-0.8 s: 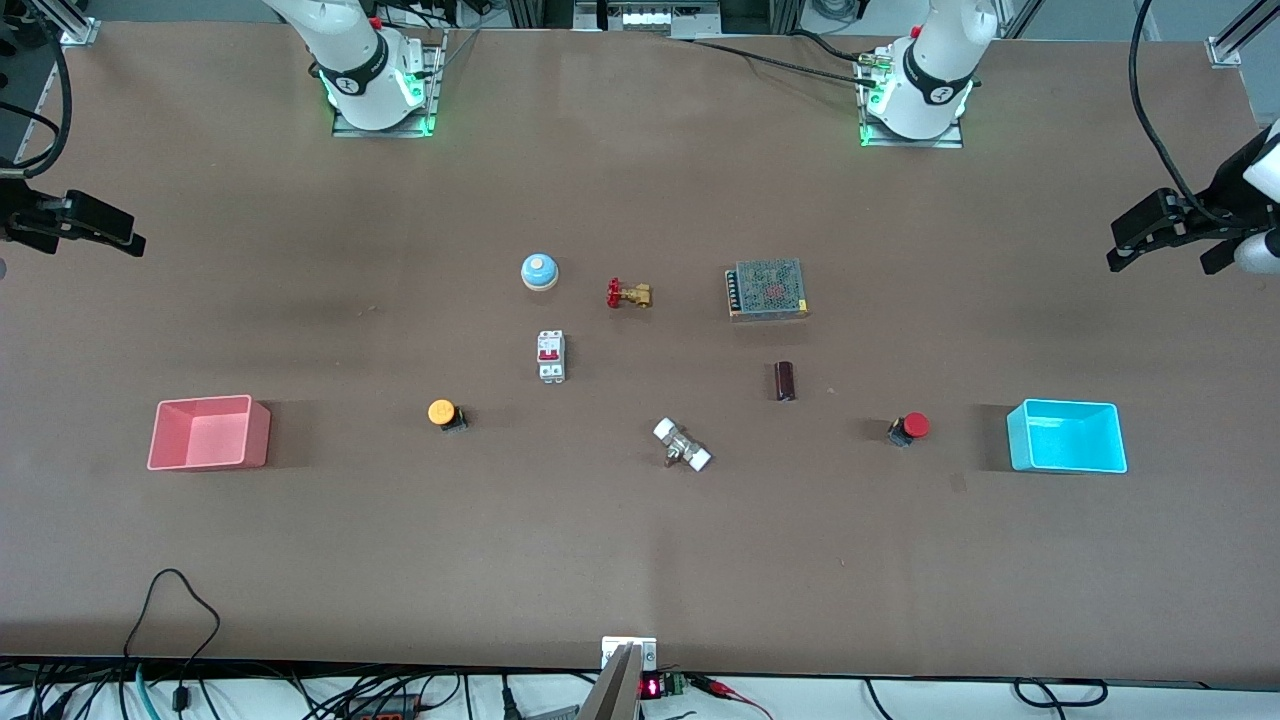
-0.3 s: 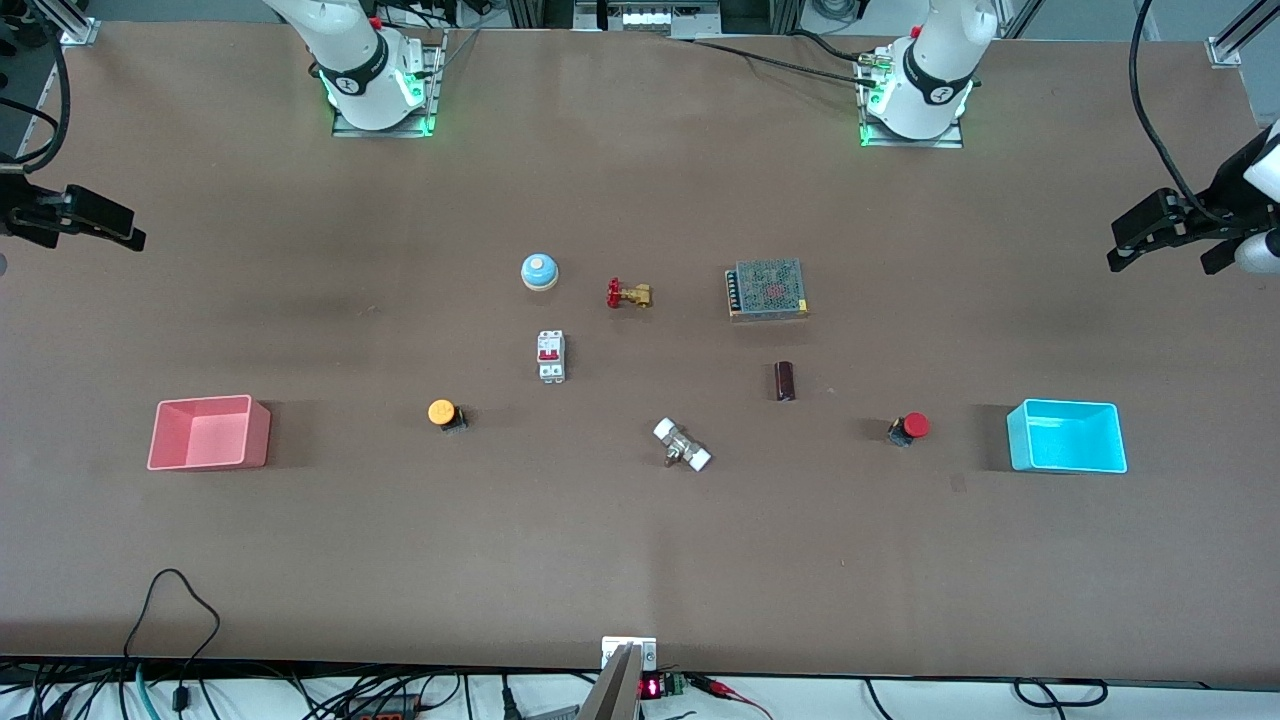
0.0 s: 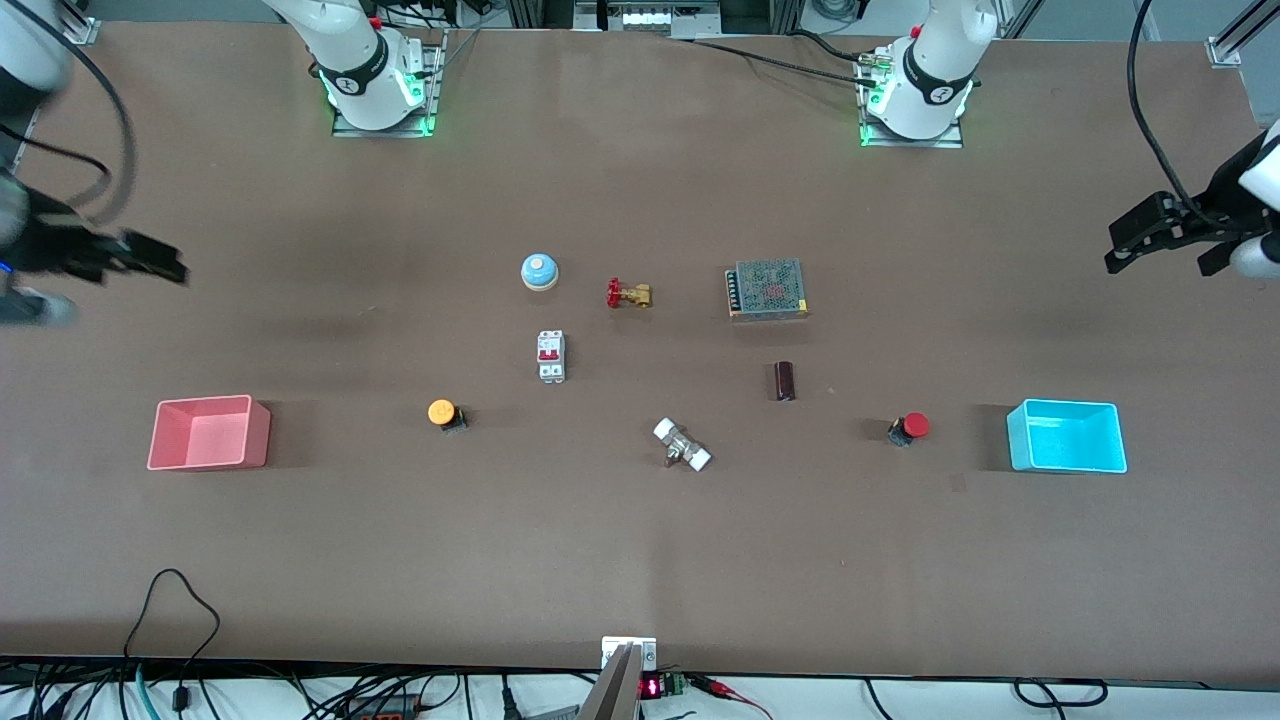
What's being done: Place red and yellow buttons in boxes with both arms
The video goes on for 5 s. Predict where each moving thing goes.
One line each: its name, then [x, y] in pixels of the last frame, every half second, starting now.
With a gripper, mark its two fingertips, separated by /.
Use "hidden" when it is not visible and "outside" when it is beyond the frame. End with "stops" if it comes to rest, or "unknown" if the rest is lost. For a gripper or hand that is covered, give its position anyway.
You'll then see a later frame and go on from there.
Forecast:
yellow push button: [446, 414] [446, 414] [446, 414] [446, 414] [446, 414] [446, 414] [446, 414] [443, 416] [385, 433] [241, 431] [184, 422]
red push button: [910, 428] [910, 428] [910, 428] [910, 428] [910, 428] [912, 429] [938, 435] [1045, 427] [1094, 427] [1076, 438] [1071, 442]
robot's left gripper: [1110, 267]/[1196, 270] [1056, 344]/[1131, 346] [985, 402]/[1050, 400] [901, 432]/[955, 427] [886, 427]/[935, 422] [896, 429]/[920, 426] [917, 436]/[941, 432] [1040, 427]/[1067, 426] [1089, 423]/[1115, 425] [1063, 439]/[1087, 440] [1065, 446]/[1100, 448]
robot's right gripper: [107, 279]/[182, 279] [262, 378]/[328, 368] [366, 398]/[424, 383] [403, 414]/[459, 397] [417, 420]/[471, 406] [417, 420]/[471, 406] [423, 419]/[466, 407] [433, 417]/[458, 411] [391, 437]/[416, 433] [211, 426]/[238, 429] [163, 407]/[188, 410]

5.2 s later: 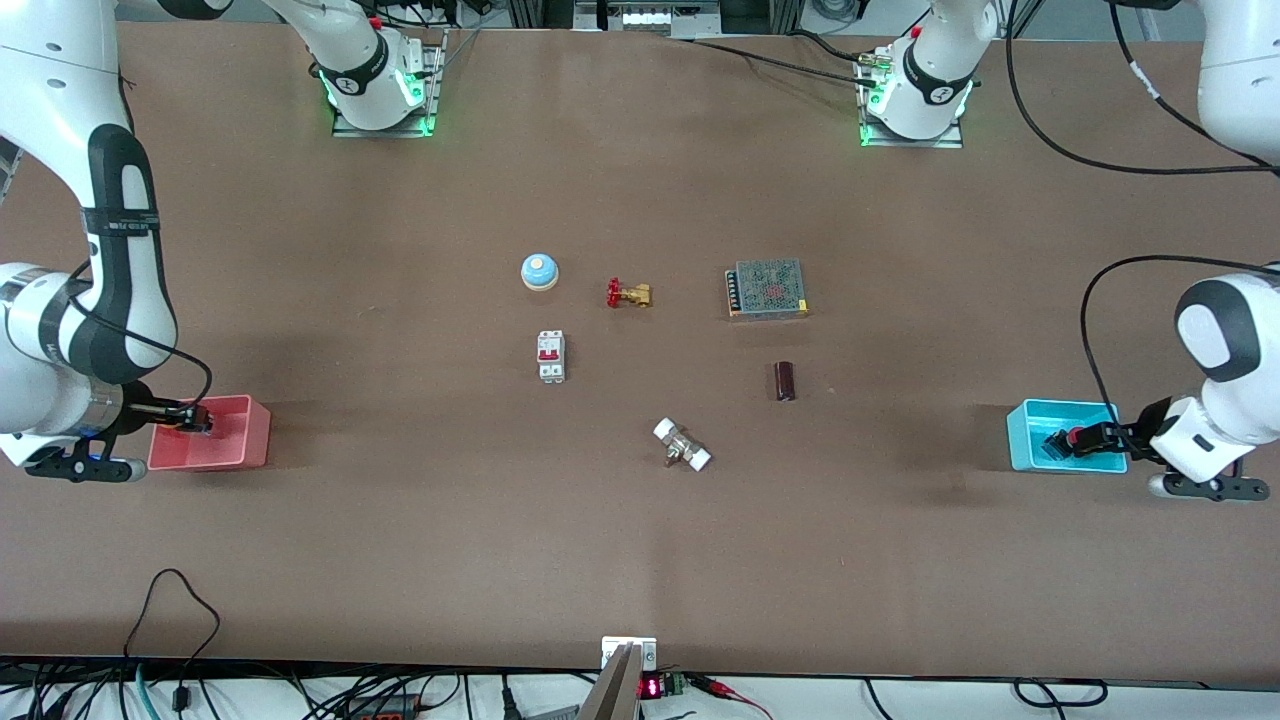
robot's left gripper: [1078, 453]/[1130, 456] [1056, 433]/[1117, 434] [1039, 390]/[1107, 386] [1073, 328]/[1151, 333] [1084, 305]/[1166, 310] [1085, 287]/[1168, 294] stops
robot's right gripper: [177, 414]/[202, 417] [199, 425]/[222, 428] [201, 424]/[224, 426] [201, 430]/[224, 431] [190, 434]/[229, 435] [133, 432]/[192, 433] [123, 395]/[189, 390] [90, 311]/[163, 303] [76, 279]/[153, 274] [64, 275]/[144, 274] [61, 255]/[142, 257]

